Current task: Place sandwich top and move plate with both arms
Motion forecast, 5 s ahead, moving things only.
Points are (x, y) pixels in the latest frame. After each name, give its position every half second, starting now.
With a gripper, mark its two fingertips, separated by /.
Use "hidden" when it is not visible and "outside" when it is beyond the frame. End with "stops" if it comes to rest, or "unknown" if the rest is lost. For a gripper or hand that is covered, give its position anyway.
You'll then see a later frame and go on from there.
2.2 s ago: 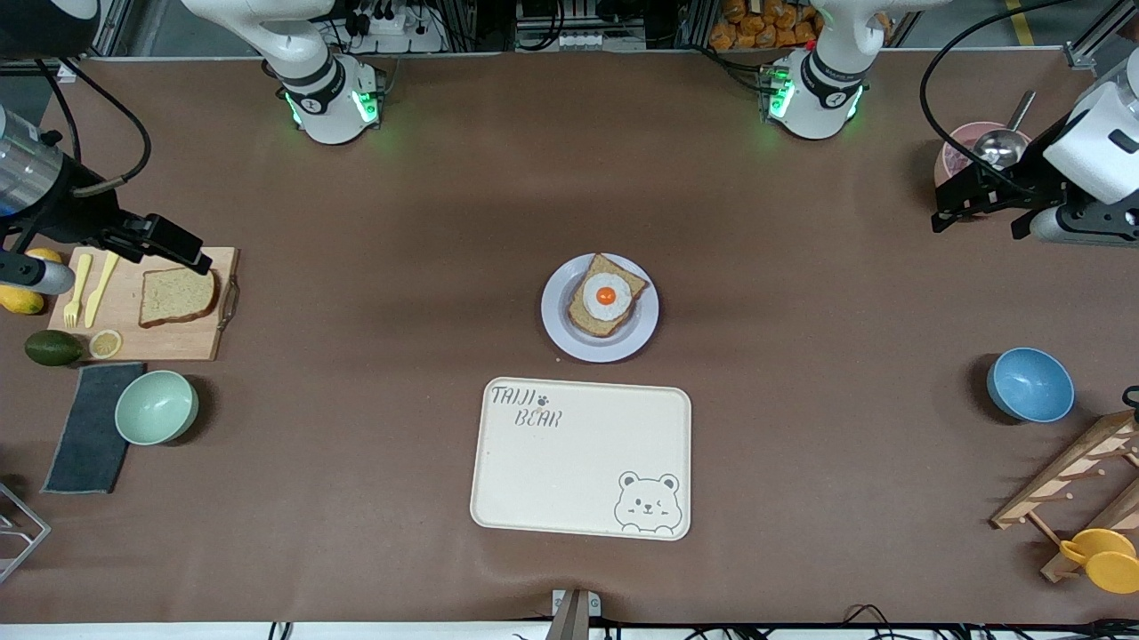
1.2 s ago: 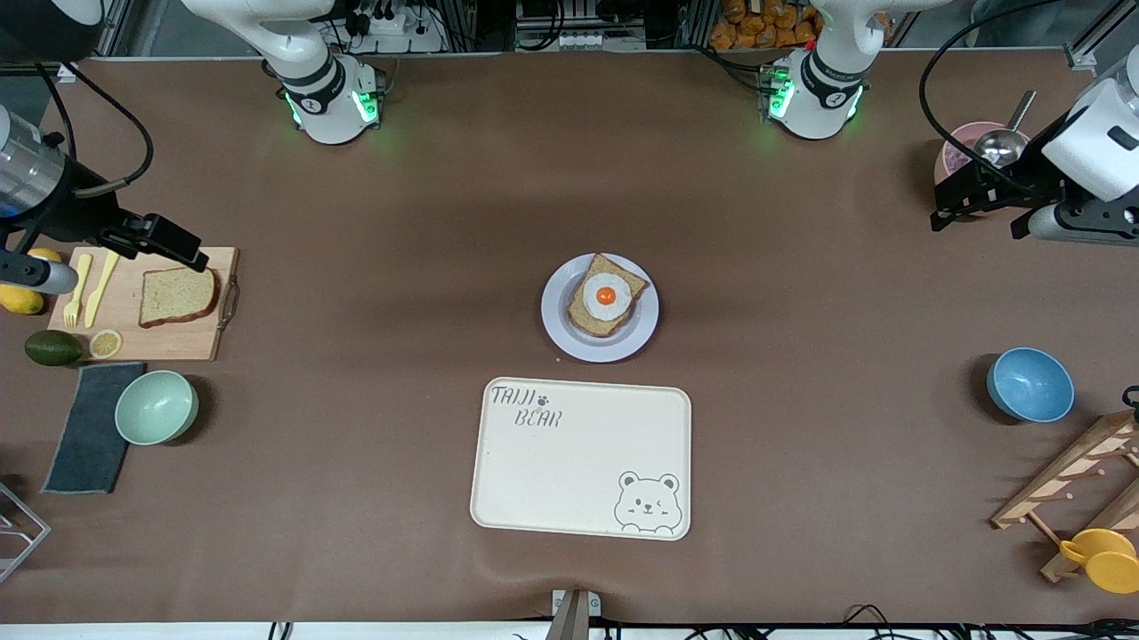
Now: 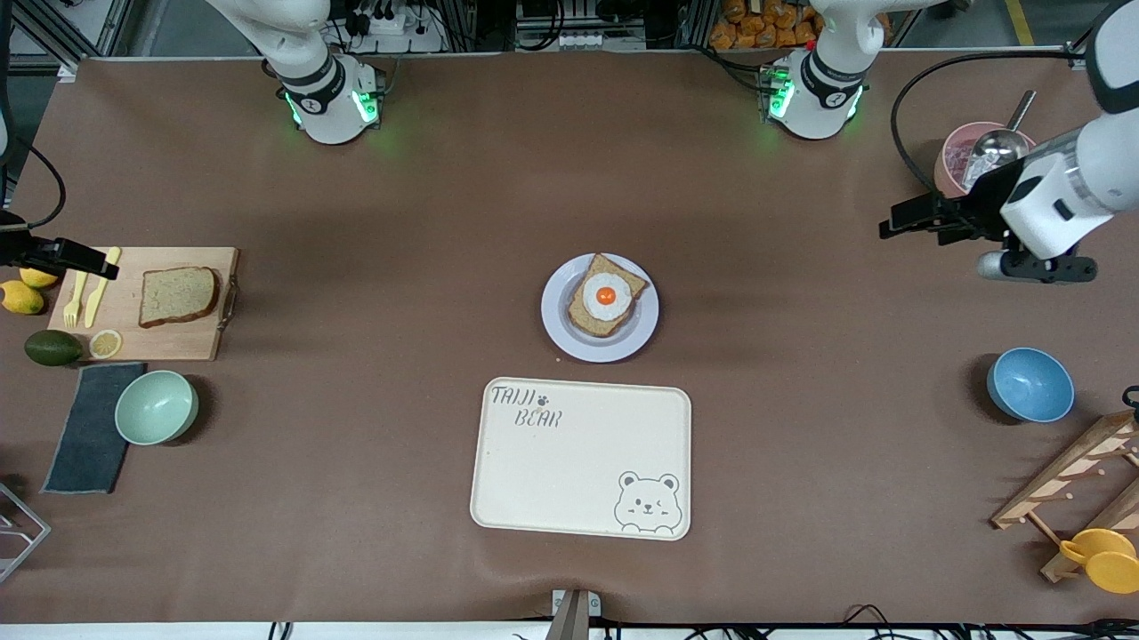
plain bread slice: (178, 295) (178, 295) (178, 295) (178, 295) (178, 295) (181, 295) (195, 294) (250, 307) (339, 332) (434, 344) (517, 323)
robot's left gripper: (880, 233)/(933, 239) (819, 254)/(861, 259) (789, 277)/(826, 282) (767, 301)/(799, 306) (755, 300)/(787, 306) (751, 303)/(784, 309) (749, 311)/(781, 316) (737, 322)/(765, 323) (735, 325)/(763, 327) (726, 324)/(752, 335) (724, 322)/(749, 340)
robot's right gripper: (63, 271)/(114, 274) (57, 282)/(99, 281) (95, 294)/(124, 290) (129, 300)/(148, 298) (145, 304)/(153, 303) (148, 304)/(151, 304) (143, 298)/(145, 298) (213, 313)/(214, 313) (304, 335)/(306, 335) (398, 348)/(399, 349) (500, 319)/(501, 320)

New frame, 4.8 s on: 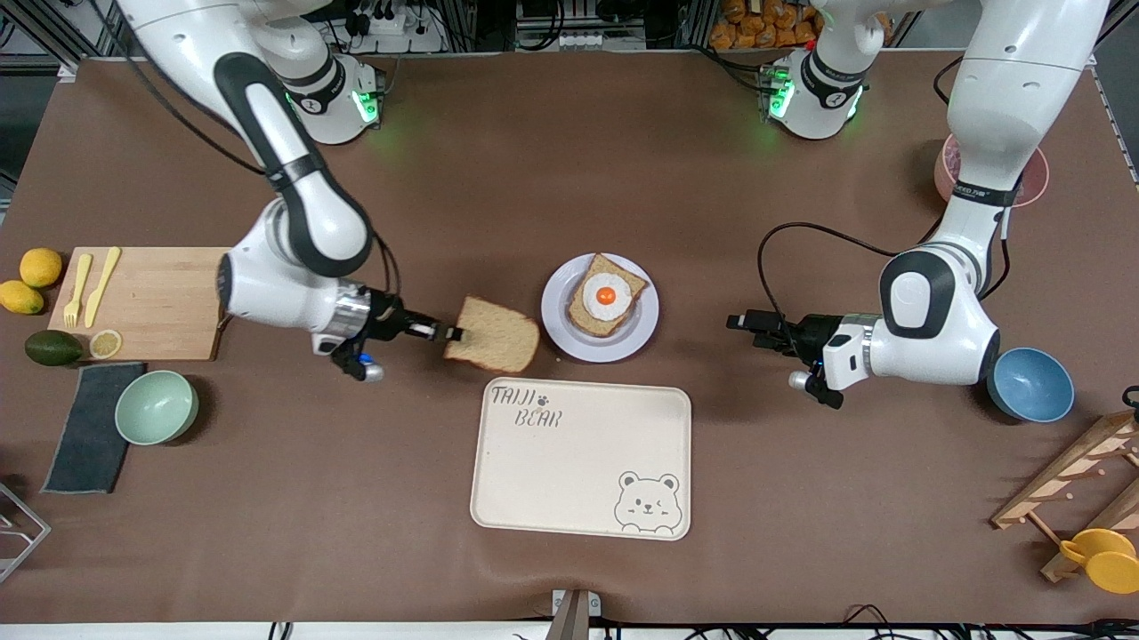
plain bread slice: (493, 336) (551, 304) (593, 283) (595, 289) (596, 292) stops
robot's left gripper: (726, 323)/(751, 340) (724, 325)/(749, 343) (721, 329)/(746, 346) (709, 329)/(734, 346) (697, 332)/(721, 346) (645, 313)/(668, 331) (636, 307)/(658, 326) (635, 305)/(657, 325) (632, 305)/(651, 322) (633, 309)/(635, 311) (633, 317)/(635, 319)
robot's right gripper: (457, 333)/(459, 333) (545, 289)/(546, 290) (561, 275)/(563, 276) (559, 284)/(576, 291) (530, 306)/(558, 319) (464, 339)/(491, 353) (363, 329)/(397, 339) (235, 315)/(279, 319) (140, 289)/(191, 288) (122, 264)/(179, 269) (97, 241)/(156, 249)

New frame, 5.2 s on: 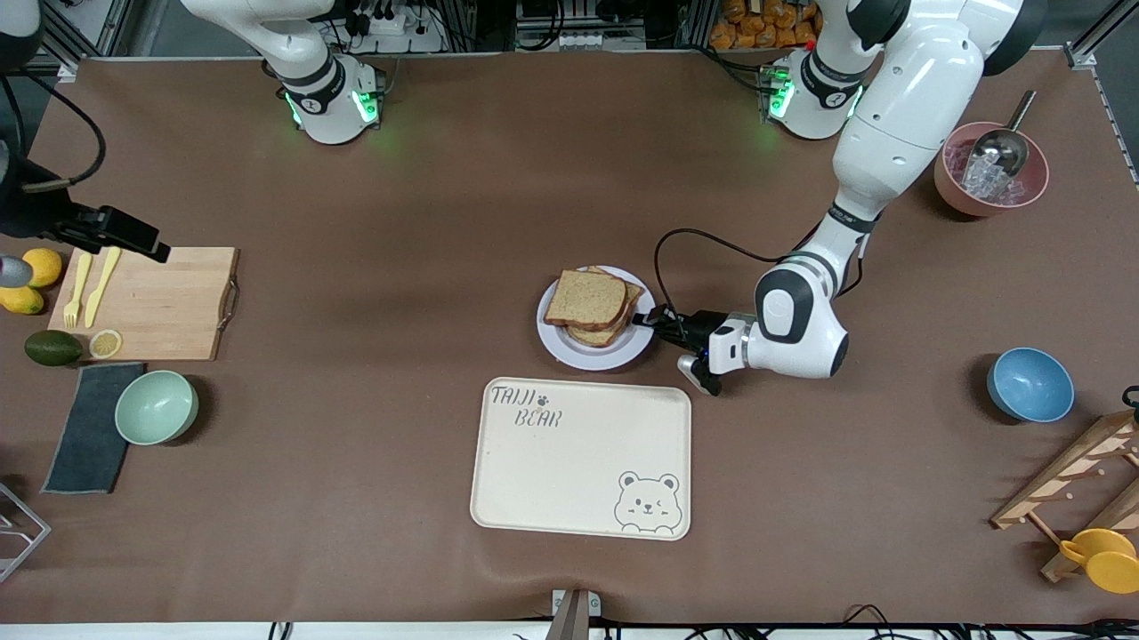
plain bread slice: (586, 299) (586, 329) (593, 371) (600, 417) (585, 442) (575, 446) stops
round lavender plate: (596, 318) (598, 344) (608, 383) (619, 424) (605, 447) (593, 451) stops
bread slice with fried egg: (602, 308) (599, 332) (605, 370) (613, 412) (598, 436) (588, 440) stops
robot's left gripper: (631, 319)/(633, 321) (629, 334)/(631, 335) (675, 375)/(676, 376) (660, 405)/(661, 405) (635, 420)/(637, 420) (622, 426)/(624, 425) (629, 436)/(641, 433) (655, 442)/(676, 442) (683, 440)/(709, 444) (746, 419)/(787, 431) (832, 365)/(888, 378)

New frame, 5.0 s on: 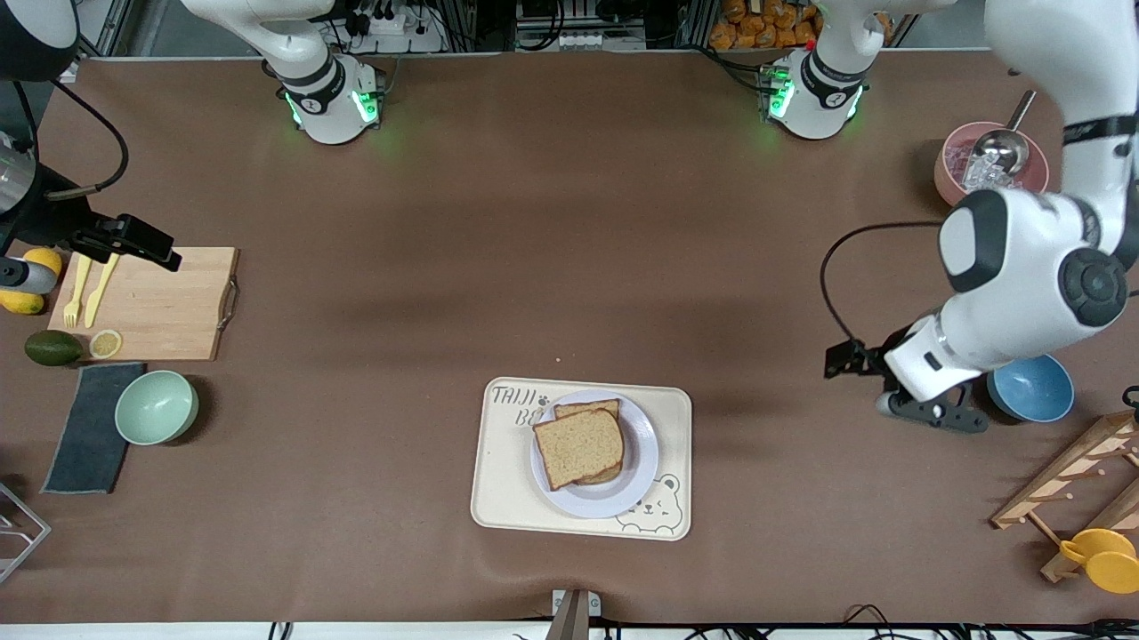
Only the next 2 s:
robot's left gripper: (827, 373)/(881, 386) (874, 301)/(939, 309) (889, 234)/(959, 245) (900, 223)/(972, 234) (926, 225)/(1004, 234)

